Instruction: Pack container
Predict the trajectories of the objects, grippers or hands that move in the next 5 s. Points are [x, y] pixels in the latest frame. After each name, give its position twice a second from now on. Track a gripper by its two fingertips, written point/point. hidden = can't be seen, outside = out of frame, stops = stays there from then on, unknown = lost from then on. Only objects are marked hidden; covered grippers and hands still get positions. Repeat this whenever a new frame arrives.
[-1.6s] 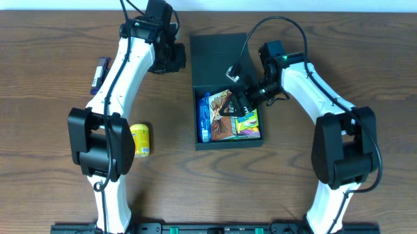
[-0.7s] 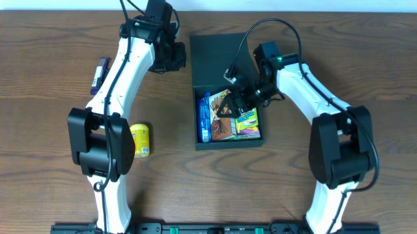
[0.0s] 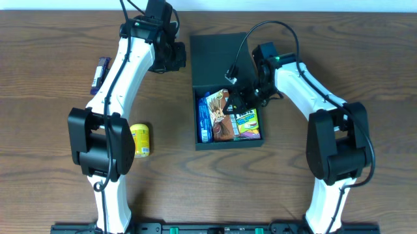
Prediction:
brown Pocky box: [222, 114] [234, 110] [246, 106] [256, 103] [256, 106] [256, 107] [255, 107] [252, 107] [246, 109] [242, 111] [242, 111]
robot's left gripper: [179, 65]/[179, 65] [179, 65]/[179, 65] [179, 65]/[179, 65] [179, 64]/[179, 64] [179, 64]/[179, 64] [178, 68]/[178, 68] [182, 88]/[182, 88] [193, 88]/[194, 88] [193, 88]/[194, 88] [179, 86]/[179, 86] [172, 79]/[173, 79]
robot's right gripper: [224, 113]/[228, 111] [233, 105]/[236, 105] [249, 103]/[252, 103] [259, 98]/[263, 98] [261, 101]/[274, 103] [270, 87]/[278, 87] [277, 107]/[277, 107] [263, 121]/[263, 121] [261, 121]/[261, 121] [269, 90]/[269, 90] [242, 97]/[242, 97]

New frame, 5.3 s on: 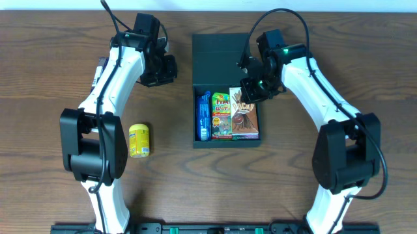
yellow candy bottle: [139, 140] [139, 140] [139, 140] [139, 140] [139, 140] [139, 140] [140, 141] [142, 134] [158, 104] [205, 96] [218, 104]
robot's left gripper: [172, 79]/[173, 79] [172, 79]/[173, 79] [172, 79]/[173, 79] [162, 84]/[162, 84] [142, 122]/[142, 122] [127, 140]/[153, 135] [129, 142]/[152, 137] [133, 142]/[150, 139] [142, 94]/[159, 90] [207, 96]/[223, 96] [209, 103]/[233, 102]
robot's right gripper: [243, 100]/[243, 100] [246, 101]/[246, 101] [246, 103]/[246, 103] [248, 75]/[248, 75] [264, 63]/[264, 63] [264, 60]/[264, 60] [264, 60]/[264, 60] [264, 60]/[264, 60] [284, 56]/[284, 56] [299, 54]/[299, 54] [300, 53]/[300, 53]

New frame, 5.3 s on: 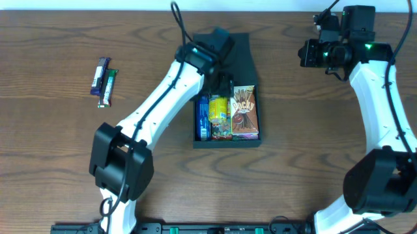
green snack bar: [108, 88] [108, 88] [108, 88] [108, 88] [108, 88] [108, 88] [110, 88] [137, 88] [169, 88] [202, 99] [202, 112]
robot's left gripper: [204, 93]/[228, 92] [96, 55]/[125, 47] [73, 55]/[105, 49] [99, 68]/[116, 66] [106, 76]/[122, 73] [105, 78]/[121, 75] [107, 79]/[121, 77] [113, 82]/[119, 81] [146, 56]/[152, 56] [207, 86]/[213, 87] [200, 102]/[205, 102]
robot's right gripper: [300, 52]/[300, 52] [299, 55]/[300, 55] [298, 56]/[299, 56] [298, 57]/[298, 57] [298, 57]/[298, 57] [298, 57]/[298, 57] [298, 57]/[298, 57] [298, 57]/[298, 57] [305, 57]/[305, 57] [317, 55]/[317, 55] [316, 59]/[316, 59]

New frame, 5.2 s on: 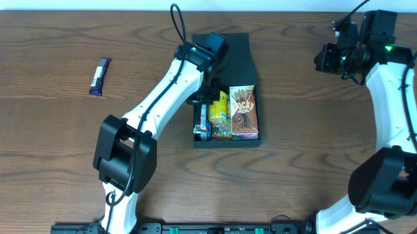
dark blue snack bar: [100, 76] [100, 76] [100, 76] [100, 76] [100, 76] [100, 76] [100, 77] [110, 79] [148, 91] [185, 102] [209, 112]
robot's left gripper: [201, 101]/[207, 101] [197, 102]/[216, 101] [107, 57]/[137, 54] [84, 67]/[112, 63] [89, 63]/[114, 60] [94, 67]/[115, 65] [98, 68]/[112, 67] [103, 73]/[108, 72] [145, 60]/[150, 60] [206, 94]/[211, 95] [205, 104]/[210, 104]
robot's right gripper: [316, 59]/[316, 59] [315, 62]/[315, 62] [314, 65]/[314, 65] [314, 66]/[314, 66] [313, 71]/[313, 71] [313, 73]/[313, 73] [313, 73]/[313, 73] [313, 73]/[313, 73] [317, 69]/[317, 69] [320, 56]/[320, 56] [321, 53]/[321, 53]

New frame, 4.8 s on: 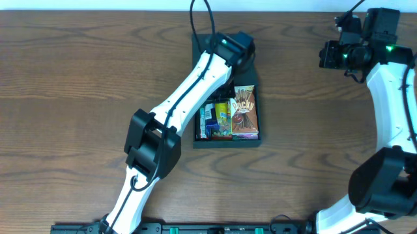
dark green box with hinged lid: [225, 91] [225, 91] [225, 91] [225, 91] [225, 91] [225, 91] [225, 87] [227, 78] [228, 91] [227, 109] [226, 114]
dark blue snack bar: [210, 109] [206, 115] [205, 117] [203, 117] [203, 117] [203, 117] [203, 116] [203, 116] [203, 116] hidden hidden
robot's left gripper: [207, 102]/[212, 101] [203, 107]/[207, 107] [191, 87]/[209, 87] [169, 61]/[169, 61] [182, 72]/[182, 72] [188, 75]/[188, 75] [194, 64]/[195, 64] [198, 56]/[198, 56] [196, 43]/[196, 43] [193, 59]/[193, 59] [191, 77]/[192, 77]
robot's right gripper: [321, 53]/[321, 53] [321, 54]/[321, 54] [320, 57]/[320, 57] [294, 61]/[294, 61] [268, 80]/[268, 80] [253, 78]/[253, 78] [248, 73]/[248, 73] [253, 63]/[253, 63] [260, 63]/[260, 63] [274, 82]/[274, 82] [280, 82]/[280, 82]

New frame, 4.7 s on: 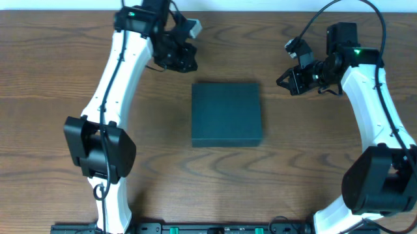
robot's left gripper: [196, 66]/[196, 67] [183, 76]/[184, 76] [158, 136]/[174, 144] [152, 135]/[181, 147] [104, 122]/[142, 130] [96, 151]/[130, 147] [100, 150]/[133, 145] stops
robot's right gripper: [278, 82]/[278, 82] [287, 82]/[287, 82] [274, 154]/[293, 142] [270, 156]/[297, 142] [270, 156]/[297, 142] [270, 156]/[296, 143] [270, 156]/[296, 143] [270, 156]/[296, 143] [277, 162]/[308, 149] [269, 175]/[297, 163] [264, 178]/[291, 164]

